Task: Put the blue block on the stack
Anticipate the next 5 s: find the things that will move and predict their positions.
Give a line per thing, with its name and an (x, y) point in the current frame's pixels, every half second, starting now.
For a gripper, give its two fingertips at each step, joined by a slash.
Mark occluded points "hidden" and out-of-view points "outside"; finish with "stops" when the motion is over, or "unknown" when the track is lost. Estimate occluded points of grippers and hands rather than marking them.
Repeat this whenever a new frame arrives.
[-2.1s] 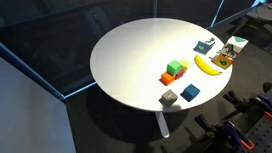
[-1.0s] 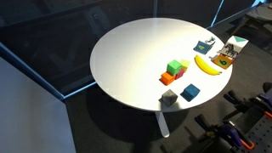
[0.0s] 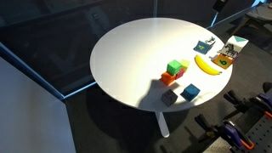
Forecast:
gripper: outside/(219, 11) (226, 12)/(204, 22) (214, 16)/(194, 24) (211, 18)/(192, 25) (211, 18)/(192, 24) (210, 19)/(192, 25) (205, 20)/(187, 26) (204, 26)/(186, 32) (205, 30)/(188, 35) (204, 34)/(187, 38) (198, 39)/(183, 43)

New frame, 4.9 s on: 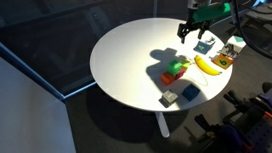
gripper: (199, 39)/(183, 43) (196, 39)/(181, 43) (196, 40)/(181, 43) (196, 48)/(181, 52) (194, 50)/(180, 54) (195, 50)/(182, 53) (196, 52)/(183, 56) (195, 54)/(182, 57) (195, 55)/(183, 58) (198, 57)/(185, 60) (201, 55)/(188, 59)

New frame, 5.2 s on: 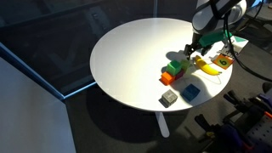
gripper: (202, 55)/(189, 60) (204, 55)/(190, 59) (204, 55)/(190, 59) (203, 55)/(189, 59) (202, 56)/(189, 60) (200, 58)/(187, 62) (201, 60)/(188, 64) (202, 60)/(189, 65) (208, 55)/(194, 61) (218, 58)/(204, 65) (210, 65)/(198, 73)

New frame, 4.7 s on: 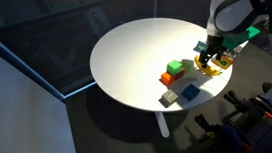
blue block: (190, 93) (190, 93) (190, 93) (190, 93) (190, 93) (191, 92) (192, 89) (194, 81) (197, 69) (197, 62) (193, 61)
gripper: (218, 60)/(205, 67) (206, 66)/(194, 75) (200, 73)/(186, 81) (200, 81)/(186, 89) (198, 85)/(186, 93) (196, 88)/(188, 94) (195, 86)/(188, 91) (198, 79)/(190, 85) (201, 65)/(194, 70) (202, 58)/(194, 63) (198, 57)/(190, 62)

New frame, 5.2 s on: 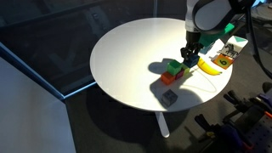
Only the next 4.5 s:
blue block: (191, 60) (188, 61) (185, 61) (184, 62) stops
gripper: (195, 57)/(188, 62) (191, 56)/(184, 61) (188, 57)/(182, 62) (187, 58)/(180, 62) (190, 55)/(178, 63) (191, 53)/(179, 60) (197, 48)/(184, 55) (207, 51)/(194, 60) (217, 45)/(203, 55) (224, 40)/(208, 48)

